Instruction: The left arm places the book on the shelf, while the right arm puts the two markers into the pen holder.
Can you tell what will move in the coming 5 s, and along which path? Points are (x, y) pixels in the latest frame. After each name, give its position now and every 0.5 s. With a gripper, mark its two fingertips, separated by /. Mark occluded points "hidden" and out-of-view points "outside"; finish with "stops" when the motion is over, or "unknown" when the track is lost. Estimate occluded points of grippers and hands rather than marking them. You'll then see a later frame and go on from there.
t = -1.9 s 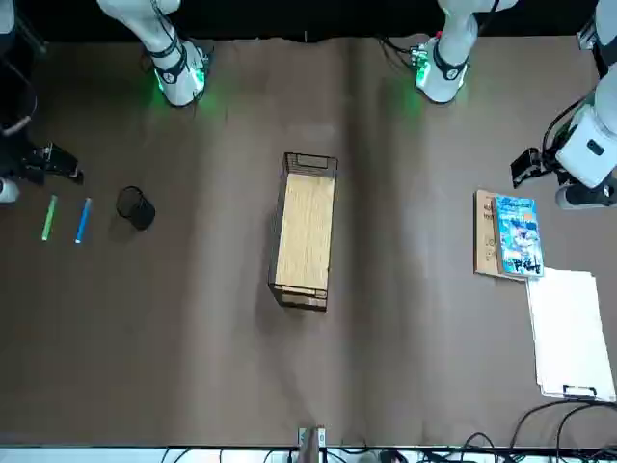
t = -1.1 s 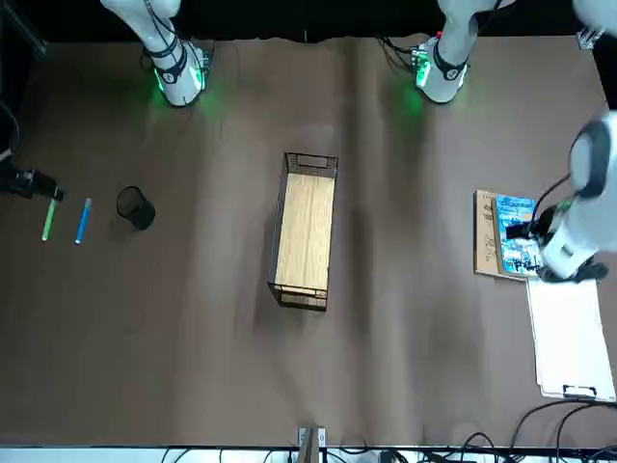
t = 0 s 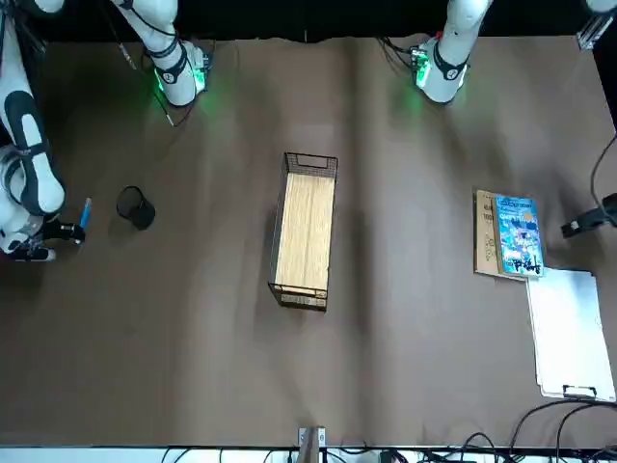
blue marker: (83, 221) (74, 218) (76, 220) (95, 218) (107, 214) (118, 215) (121, 217) (132, 211) stops
blue illustrated book: (519, 236) (519, 236) (515, 235) (518, 234) (535, 232) (540, 236) (540, 237) (523, 227) (451, 208) (376, 214) (351, 225)
tan book: (499, 235) (499, 235) (499, 235) (502, 234) (515, 236) (519, 242) stops
left gripper: (83, 231)/(82, 238) (76, 228)/(76, 233) (78, 229)/(78, 234) (98, 229)/(97, 234) (107, 223)/(106, 228) (112, 220)/(109, 227) (113, 218)/(110, 227) (114, 212)/(113, 230) (99, 218)/(100, 233) (67, 216)/(63, 225) (28, 216)/(28, 222)
right gripper: (562, 228)/(565, 236) (536, 237)/(546, 243) (524, 244)/(530, 246) (527, 243)/(531, 244) (546, 241)/(550, 243) (553, 240)/(556, 242) (554, 238)/(558, 240) (540, 231)/(544, 233) (467, 221)/(470, 224) (390, 227)/(393, 230) (364, 235)/(367, 238)

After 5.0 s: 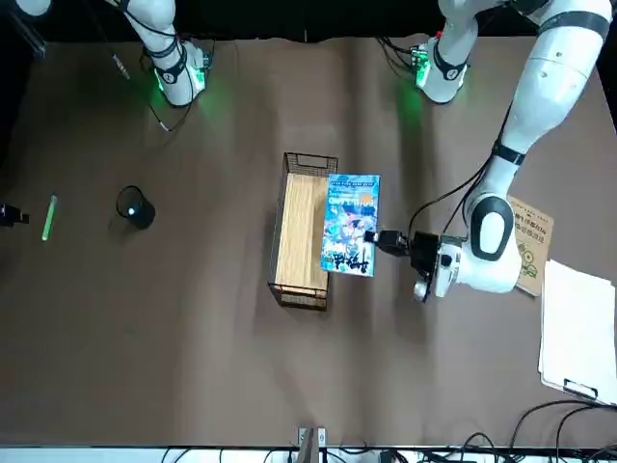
green marker: (49, 218) (49, 218) (48, 218) (50, 216) (64, 210) (88, 205) (106, 204) (121, 205) (128, 205) stops
blue illustrated book: (351, 225) (334, 230) (325, 232) (323, 235) stops
left gripper: (28, 216)/(28, 222) (48, 224)/(49, 229) (48, 226)/(49, 231) (52, 226)/(52, 231) (66, 219)/(65, 224) (85, 210)/(82, 217) (101, 207)/(98, 214) (109, 205)/(109, 217) (108, 204)/(111, 219) (91, 200)/(93, 214) (87, 190)/(84, 200)
right gripper: (364, 235)/(367, 238) (347, 241)/(350, 243) (339, 242)/(341, 244) (335, 244)/(338, 246) (325, 248)/(329, 250) (337, 261)/(342, 263) (384, 266)/(389, 268) (439, 255)/(442, 260) (496, 223)/(497, 231) (517, 199)/(519, 207) (513, 197)/(515, 205)

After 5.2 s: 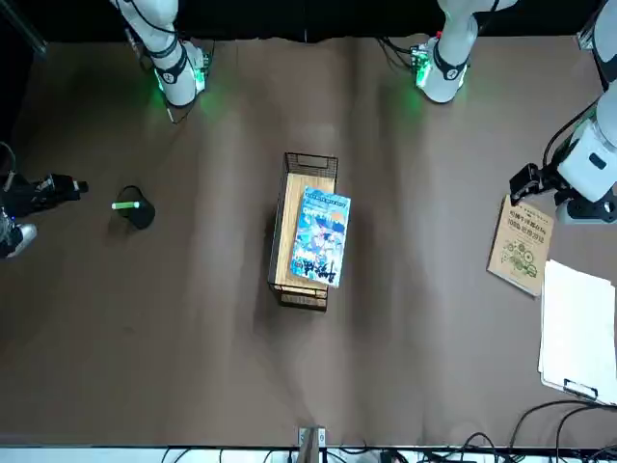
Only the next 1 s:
left gripper: (87, 185)/(82, 194) (104, 176)/(104, 183) (105, 169)/(104, 177)

